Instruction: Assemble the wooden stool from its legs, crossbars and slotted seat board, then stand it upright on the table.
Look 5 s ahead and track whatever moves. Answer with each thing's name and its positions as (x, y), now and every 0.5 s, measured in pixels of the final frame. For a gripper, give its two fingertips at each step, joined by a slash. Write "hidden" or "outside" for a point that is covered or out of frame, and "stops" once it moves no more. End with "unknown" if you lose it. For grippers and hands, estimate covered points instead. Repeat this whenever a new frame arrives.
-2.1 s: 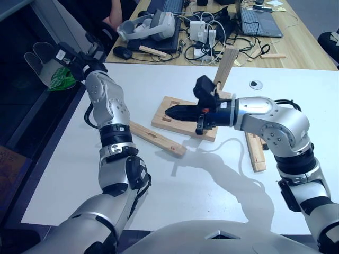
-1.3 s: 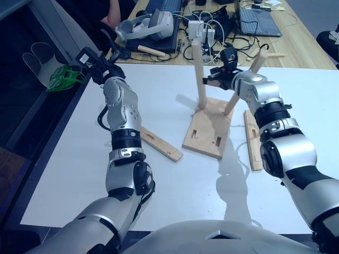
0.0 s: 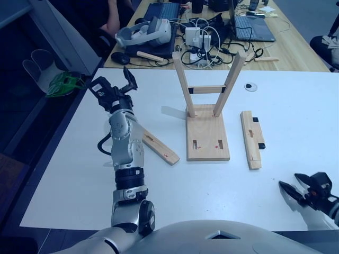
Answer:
wooden crossbar with black ends: (258, 133) (258, 133) (259, 131) hidden hidden hidden (211, 8) (203, 10) (204, 10) (199, 15) (184, 17)
left gripper: (96, 79)/(124, 66) (97, 76)/(127, 65) (97, 73)/(130, 61) outside outside outside outside outside outside (175, 0)/(186, 0) (162, 0)/(172, 0)
right gripper: (279, 182)/(294, 174) (260, 153)/(275, 141) (256, 142)/(269, 133) (264, 94)/(277, 86) (271, 46)/(286, 38) (263, 9)/(278, 0) (203, 18)/(218, 2) (198, 20)/(210, 3) (200, 19)/(212, 3) (197, 28)/(210, 12) (216, 83)/(223, 68)

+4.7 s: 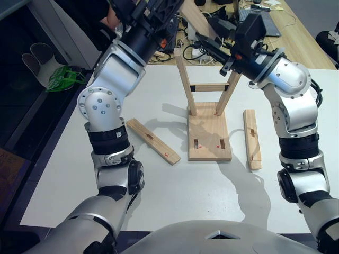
slotted wooden seat board: (209, 131) (209, 131) (206, 129) (201, 121) (196, 115) (192, 115) stops
wooden stool leg: (185, 82) (185, 82) (184, 80) (179, 73) (176, 67) stops
wooden stool leg: (233, 81) (233, 81) (231, 80) (224, 74) (220, 68) stops
wooden crossbar with black ends: (209, 87) (209, 87) (208, 86) (202, 79) (198, 73) stops
wooden crossbar with black ends: (196, 18) (177, 17) (167, 20) (169, 25) (168, 32) (158, 51) (134, 61) (120, 67) (121, 97) (123, 121) (133, 122)
left gripper: (175, 0)/(186, 0) (154, 0)/(162, 0) (143, 2)/(149, 0) (144, 5)/(151, 0) (144, 11)/(151, 6) (136, 31)/(142, 28) (112, 43)/(117, 41) (99, 49)/(104, 46) (104, 77)/(109, 78) (109, 101)/(116, 103) (121, 103)/(128, 105)
right gripper: (195, 34)/(208, 18) (229, 115)/(234, 102) (238, 161)/(238, 153) (220, 143)/(222, 140) (216, 129)/(218, 127) (208, 142)/(209, 140) (195, 149)/(196, 147) (187, 144)/(188, 141) (211, 122)/(213, 120) (230, 104)/(233, 103) (233, 104)/(235, 102)

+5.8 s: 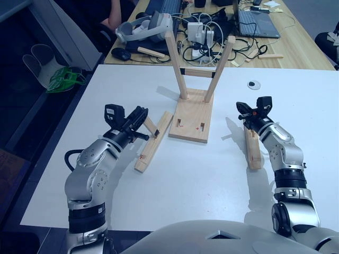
wooden crossbar with black ends: (149, 124) (148, 125) (149, 121) (149, 116) (150, 111) (150, 111) (150, 111) (159, 116) (178, 126) stops
wooden stool leg: (154, 141) (153, 141) (153, 137) (152, 132) (152, 128) (152, 128) (152, 128) (154, 128) (158, 128) stops
left gripper: (139, 106)/(147, 108) (141, 109)/(149, 111) (142, 101)/(152, 104) (144, 91)/(155, 94) (141, 81)/(154, 84) (120, 73)/(136, 75) (99, 66)/(119, 65) (134, 99)/(150, 100) (156, 110)/(170, 112) (145, 130)/(162, 134) (149, 135)/(163, 140)
right gripper: (236, 104)/(239, 102) (235, 105)/(238, 103) (235, 104)/(238, 102) (235, 103)/(237, 101) (235, 101)/(237, 100) (235, 99)/(238, 98) (236, 97)/(239, 96) (236, 97)/(238, 96) (234, 96)/(237, 95) stops

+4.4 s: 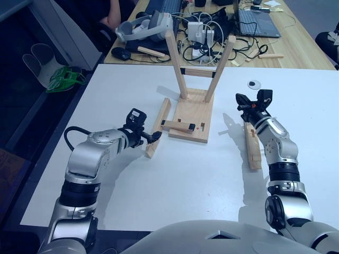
wooden crossbar with black ends: (178, 126) (178, 126) (177, 130) (174, 89) (206, 48) (207, 14) (210, 11) (212, 12) (202, 21) (205, 25) (216, 34)
wooden stool leg: (158, 128) (159, 128) (158, 128) (153, 87) (183, 49) (182, 28) (187, 24) (189, 26) (178, 31) (180, 33) (190, 39)
left gripper: (144, 129)/(162, 133) (149, 135)/(165, 141) (149, 134)/(158, 138) (144, 104)/(157, 105) (176, 79)/(190, 78) (177, 59)/(192, 55) (182, 59)/(198, 54) (184, 60)/(200, 55) (175, 63)/(190, 59) (176, 64)/(191, 61) (185, 71)/(201, 68)
right gripper: (236, 95)/(238, 94) (234, 95)/(236, 94) (234, 94)/(236, 93) (232, 86)/(236, 85) (196, 80)/(200, 77) (185, 89)/(193, 84) (183, 89)/(198, 84) (185, 88)/(200, 85) (203, 77)/(212, 75) (194, 91)/(198, 86) (186, 95)/(200, 88)

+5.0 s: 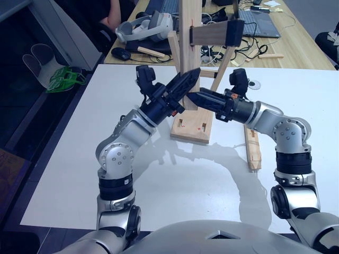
wooden crossbar with black ends: (216, 34) (216, 27) (181, 12) (206, 5) (202, 11) (186, 38) (170, 66) (161, 87) (164, 97) (167, 94) (172, 86)
wooden stool leg: (190, 39) (192, 37) (186, 33) (207, 22) (205, 29) (190, 43) (176, 57) (168, 67) (169, 72) (165, 71) (158, 71)
left gripper: (185, 71)/(201, 68) (187, 69)/(203, 66) (183, 65)/(206, 63) (174, 69)/(192, 78) (139, 52)/(153, 56) (144, 40)/(158, 43) (149, 27)/(163, 31) (155, 25)/(168, 28) (161, 38)/(172, 38) (157, 42)/(167, 43) (149, 46)/(159, 46)
right gripper: (186, 95)/(200, 88) (188, 94)/(202, 90) (186, 91)/(198, 86) (198, 74)/(210, 72) (199, 84)/(211, 80) (191, 100)/(203, 94) (184, 116)/(195, 109) (180, 127)/(192, 118) (183, 130)/(195, 121) (191, 132)/(201, 124) (203, 135)/(210, 129)

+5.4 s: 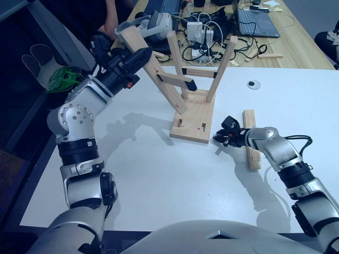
wooden crossbar with black ends: (176, 80) (172, 90) (171, 92) (174, 96) (180, 103) (184, 105) (188, 106) stops
wooden stool leg: (153, 70) (149, 84) (148, 89) (149, 90) (154, 95) (157, 96) (161, 98) stops
wooden stool leg: (252, 139) (252, 139) (252, 139) (252, 139) (252, 139) (252, 139) (252, 139) (252, 139) (250, 139) (247, 137) (244, 137)
left gripper: (142, 49)/(153, 49) (137, 65)/(148, 64) (134, 72)/(145, 70) (137, 75)/(148, 73) (144, 83)/(155, 80) (148, 85)/(161, 82) (136, 48)/(157, 51) (114, 22)/(139, 26) (108, 21)/(133, 24) stops
right gripper: (213, 138)/(217, 132) (220, 119)/(224, 116) (230, 113)/(233, 111) (231, 112)/(235, 111) (233, 113)/(236, 111) (233, 112)/(237, 111) (240, 106)/(243, 104) (246, 114)/(256, 114) (245, 124)/(257, 124) (241, 128)/(254, 129) (238, 131)/(251, 132)

